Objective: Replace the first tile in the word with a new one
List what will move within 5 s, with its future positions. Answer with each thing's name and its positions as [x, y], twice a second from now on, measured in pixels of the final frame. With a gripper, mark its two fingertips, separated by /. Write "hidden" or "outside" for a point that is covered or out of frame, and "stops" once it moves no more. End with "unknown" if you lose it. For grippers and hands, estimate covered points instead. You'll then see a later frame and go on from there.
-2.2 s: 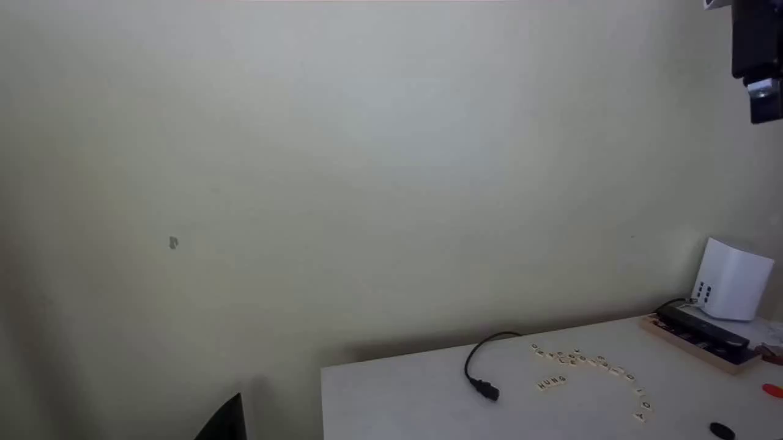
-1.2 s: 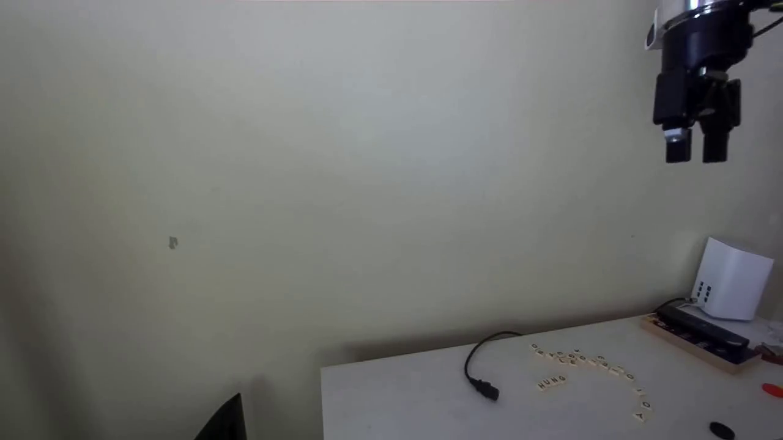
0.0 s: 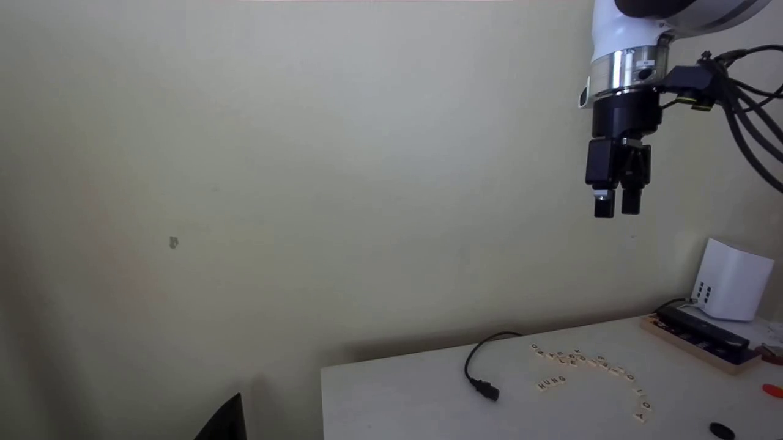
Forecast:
gripper: [630, 213]/[604, 217] [609, 232]/[581, 239] [587, 257]/[558, 268] [580, 288]/[550, 298] [590, 319]/[560, 333] [589, 318]/[559, 332] [580, 329]/[549, 341] [565, 346]/[535, 357] [554, 363]/[536, 370] [547, 374]/[545, 375] [541, 379]/[541, 379]

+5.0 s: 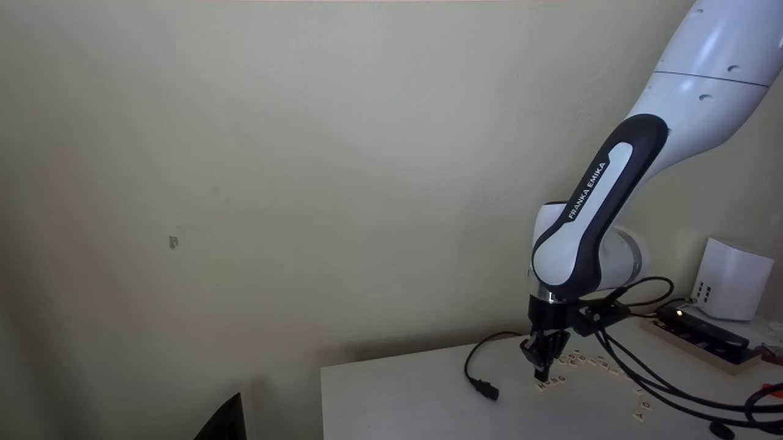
cream letter tile: [542, 386] [542, 386] hidden hidden hidden hidden hidden hidden hidden [527, 372] [527, 372]
gripper: [541, 379]/[541, 379] [542, 387]/[542, 387] [543, 390]/[543, 390] [541, 388]/[540, 388] [539, 387]/[539, 387] [537, 387]/[536, 387] [529, 384]/[529, 384] [524, 378]/[524, 378] [526, 372]/[526, 372] [525, 363]/[525, 363] [540, 359]/[540, 359]

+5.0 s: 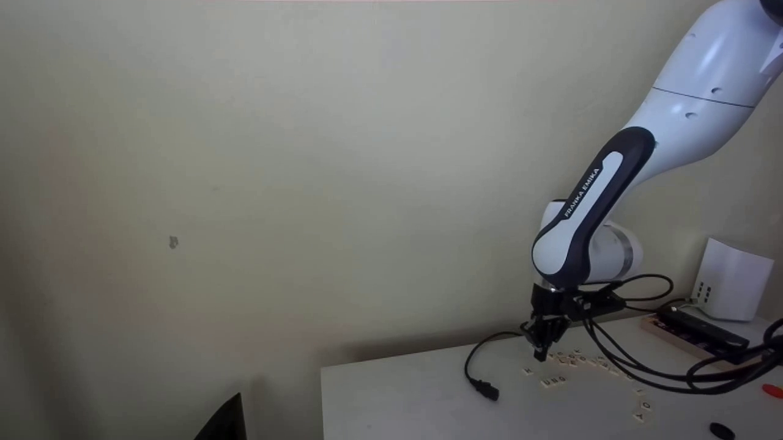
gripper: [540, 359]/[540, 359] [559, 360]/[559, 360] [565, 358]/[565, 358] [564, 358]/[564, 358] [564, 357]/[564, 357] [562, 360]/[562, 360] [556, 361]/[556, 361] [546, 363]/[546, 363] [540, 368]/[540, 368] [537, 372]/[537, 372] [534, 374]/[534, 374]

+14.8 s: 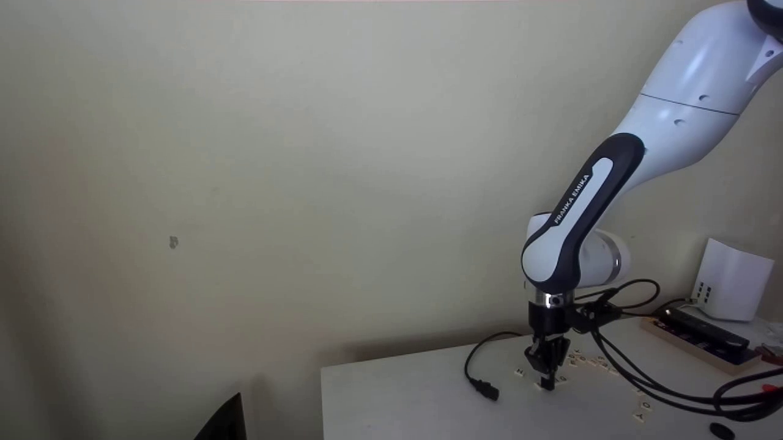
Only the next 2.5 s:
gripper: [548, 388]/[548, 388] [547, 387]/[547, 387] [540, 380]/[540, 380] [544, 373]/[543, 373] [557, 362]/[545, 367] [573, 351]/[546, 361]

